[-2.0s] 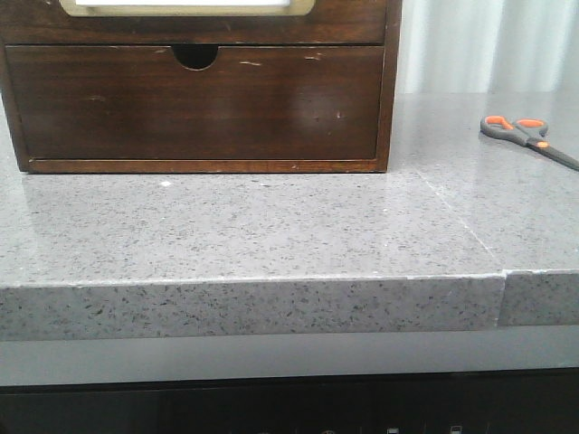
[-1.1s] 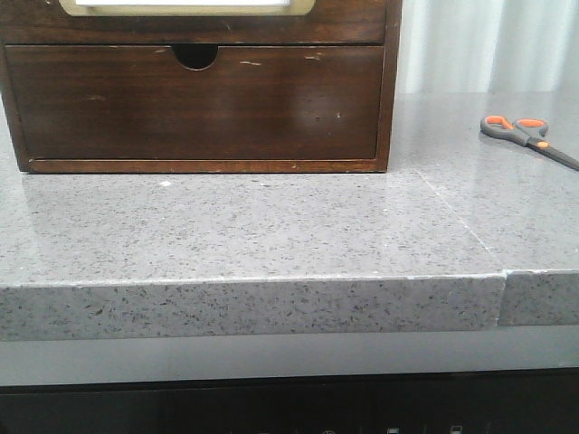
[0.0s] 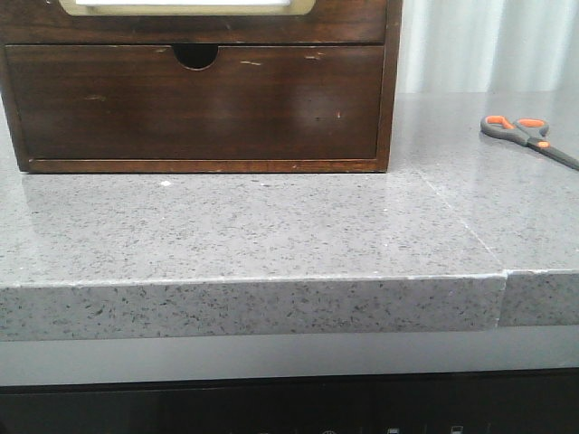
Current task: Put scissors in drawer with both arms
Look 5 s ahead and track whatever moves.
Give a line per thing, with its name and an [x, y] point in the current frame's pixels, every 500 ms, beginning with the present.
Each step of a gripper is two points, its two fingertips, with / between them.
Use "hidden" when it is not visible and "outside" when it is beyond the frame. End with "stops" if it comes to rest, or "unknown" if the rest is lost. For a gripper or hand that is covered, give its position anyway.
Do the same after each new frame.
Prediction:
wooden drawer with white handle: [193, 21] [193, 21] [193, 21] [193, 21] [193, 21] [193, 21] [193, 21] [197, 22] [203, 22] [225, 29] [228, 42]
left gripper: outside outside outside outside outside [43, 30]/[37, 25] [97, 49]/[92, 43] [97, 39]/[91, 34] [81, 22]/[76, 17] outside outside

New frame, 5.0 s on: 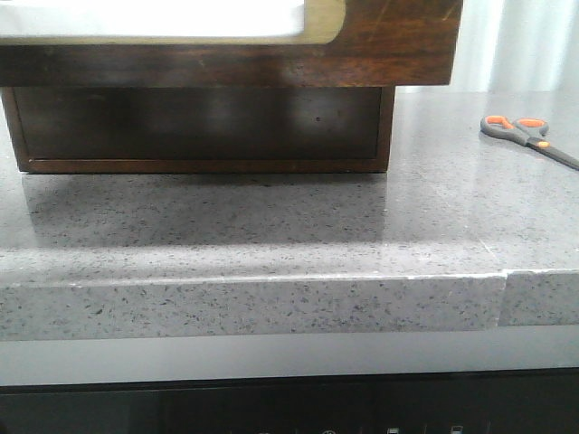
right gripper: outside outside outside outside outside outside [527, 146]/[577, 138] [540, 150]/[567, 146] outside outside outside

